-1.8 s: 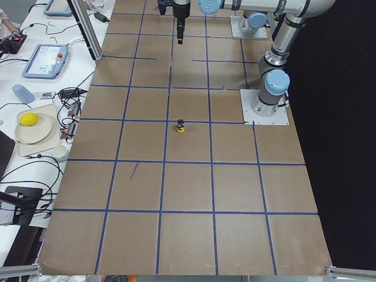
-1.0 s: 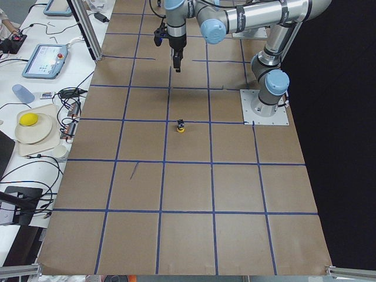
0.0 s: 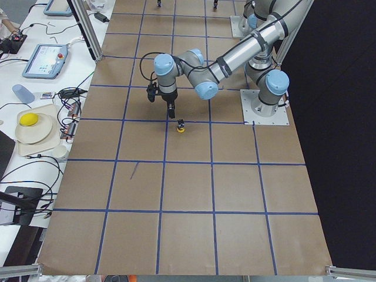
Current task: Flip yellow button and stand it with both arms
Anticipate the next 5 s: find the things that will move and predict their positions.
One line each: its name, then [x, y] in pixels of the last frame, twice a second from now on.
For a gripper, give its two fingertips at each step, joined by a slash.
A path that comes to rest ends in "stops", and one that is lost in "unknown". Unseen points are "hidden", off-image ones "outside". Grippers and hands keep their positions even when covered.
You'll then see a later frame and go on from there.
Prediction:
yellow button with black body: [180, 126] [180, 126] [180, 126] [180, 125] [179, 115] [176, 91] [176, 49] [180, 22] [187, 8] hidden hidden
black gripper: [172, 118]/[172, 115] [176, 122]/[176, 118] [180, 126]/[179, 122] [181, 126]/[180, 122] [179, 117]/[180, 114] [175, 93]/[178, 92] [175, 50]/[179, 49] [179, 22]/[183, 22] [185, 8]/[189, 8] outside outside

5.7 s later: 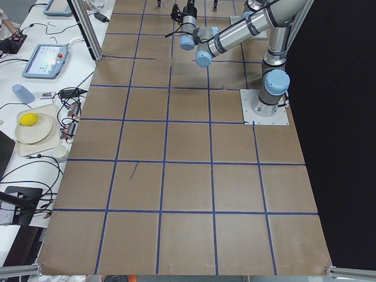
black gripper: outside outside outside outside outside [173, 23]/[173, 21] [175, 28]/[175, 25] [177, 34]/[177, 31] [179, 39]/[179, 36] stops

